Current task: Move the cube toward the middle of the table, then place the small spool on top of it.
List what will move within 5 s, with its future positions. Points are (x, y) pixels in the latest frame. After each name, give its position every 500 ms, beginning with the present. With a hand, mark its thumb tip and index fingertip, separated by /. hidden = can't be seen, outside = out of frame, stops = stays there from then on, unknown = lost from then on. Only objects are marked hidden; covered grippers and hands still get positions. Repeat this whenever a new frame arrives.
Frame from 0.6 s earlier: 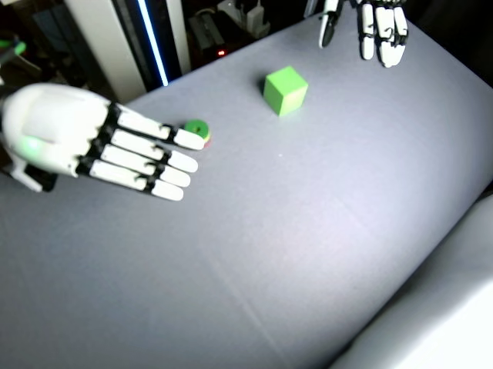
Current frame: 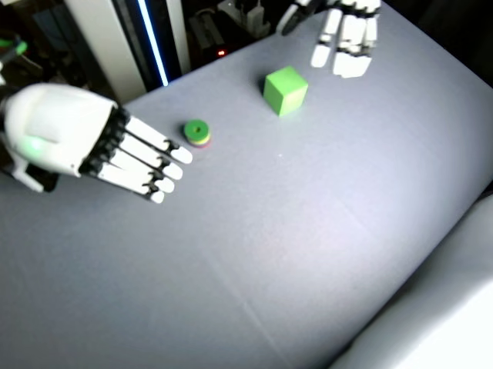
green cube: (286, 91) (301, 103) (316, 115) (330, 128) (322, 141) (313, 155) (310, 158) stops
left robot hand: (131, 141)/(191, 159) (131, 142)/(191, 160) (132, 143)/(191, 161) (132, 144)/(190, 162) (139, 141)/(194, 160) (145, 139)/(198, 158) (149, 137)/(200, 156) (182, 118)/(223, 123) (190, 123)/(224, 123) (195, 128)/(217, 130) (196, 128)/(212, 133)
right robot hand: (281, 33)/(317, 65) (296, 59)/(323, 92) (310, 84)/(330, 118) (324, 110)/(337, 145) (315, 123)/(334, 161) (305, 136)/(331, 177) (300, 133)/(324, 178) (305, 78)/(358, 103) (310, 41)/(367, 51) stops

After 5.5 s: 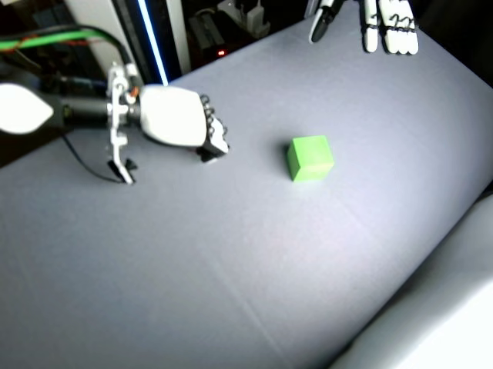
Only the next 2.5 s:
left robot hand: (195, 127)/(210, 134) (258, 129)/(275, 135) (303, 134)/(320, 137) (307, 140)/(330, 143) (306, 139)/(346, 135) (307, 136)/(372, 118)
right robot hand: (313, 42)/(371, 52) (313, 43)/(369, 52) (312, 45)/(366, 56) (313, 49)/(365, 58) stops

